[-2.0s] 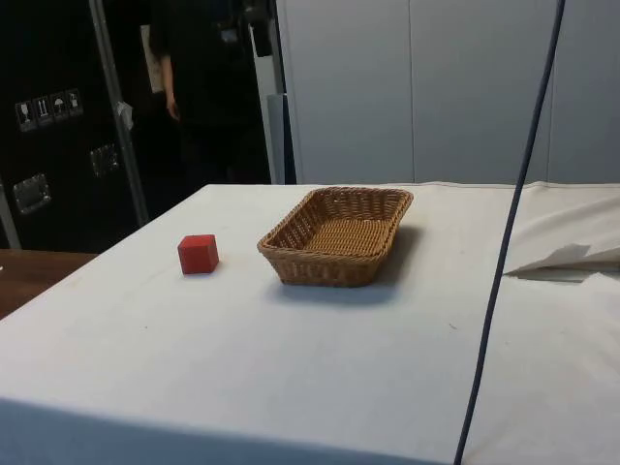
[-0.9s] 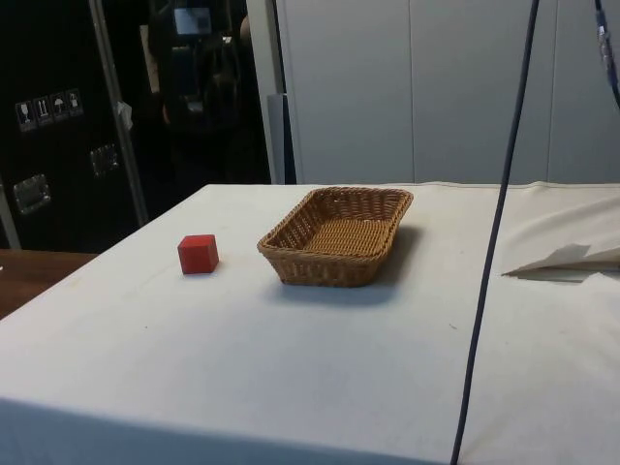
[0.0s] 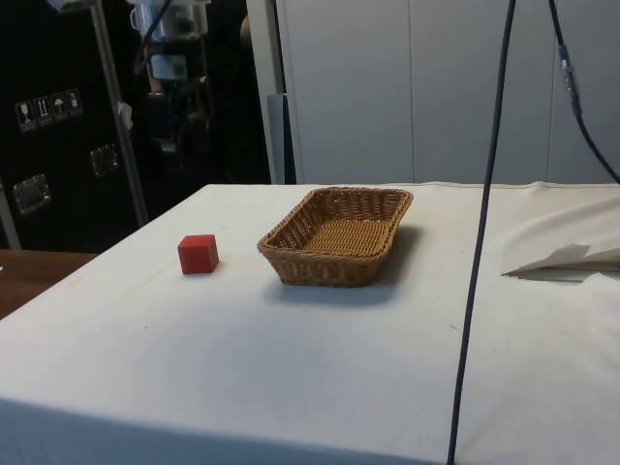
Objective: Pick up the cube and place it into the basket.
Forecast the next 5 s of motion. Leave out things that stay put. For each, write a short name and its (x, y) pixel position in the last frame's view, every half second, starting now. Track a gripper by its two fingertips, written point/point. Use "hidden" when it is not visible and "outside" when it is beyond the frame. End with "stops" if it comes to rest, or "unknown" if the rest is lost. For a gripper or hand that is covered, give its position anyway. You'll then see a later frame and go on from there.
red cube: (199, 254) (199, 254) (199, 254) (199, 254) (199, 254) (199, 254) (199, 254) (199, 254) (199, 253) (199, 253) (194, 225)
black robot gripper: (174, 169)/(202, 152) (167, 184)/(191, 166) (170, 197)/(191, 178) (171, 210)/(189, 190) (177, 226)/(193, 206) (184, 240)/(200, 219) (190, 251)/(204, 230) (192, 260)/(206, 239) (195, 264)/(205, 247) (197, 264)/(204, 250) (191, 237)/(200, 223)

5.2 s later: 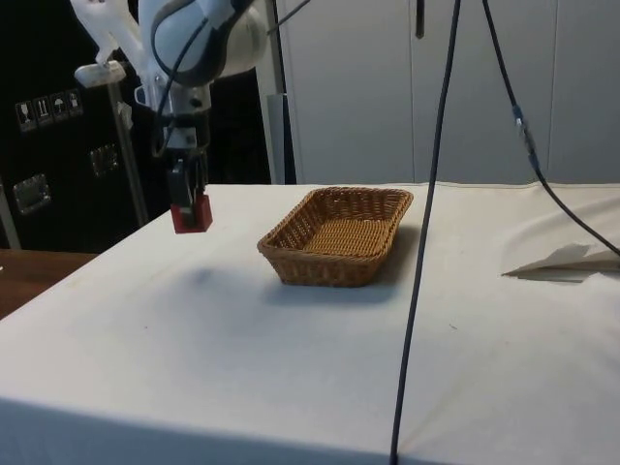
red cube: (192, 214) (206, 195) (221, 176) (249, 173) (278, 171) (309, 175) (330, 187) (344, 201) (345, 211) (343, 220) (344, 222)
black robot gripper: (189, 226)/(198, 212) (204, 206)/(212, 193) (220, 187)/(226, 174) (249, 183)/(253, 171) (279, 181)/(281, 169) (311, 186)/(311, 173) (332, 198)/(330, 185) (348, 213)/(344, 199) (349, 224)/(345, 208) (347, 230)/(343, 212) (343, 216)/(340, 198)

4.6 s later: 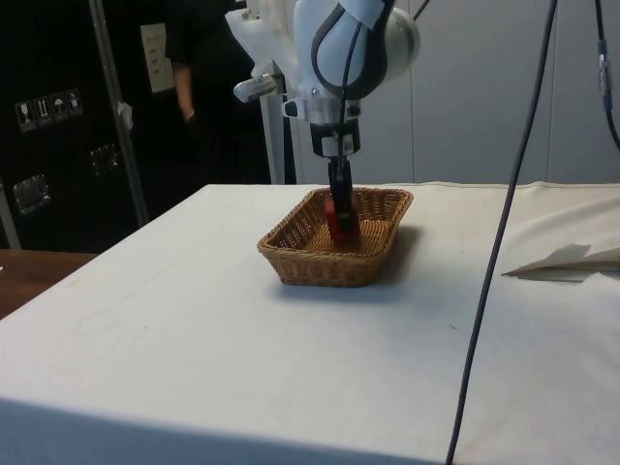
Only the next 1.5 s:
black robot gripper: (347, 231)/(343, 212) (343, 212)/(340, 195) (338, 194)/(336, 178) (334, 176)/(333, 161)

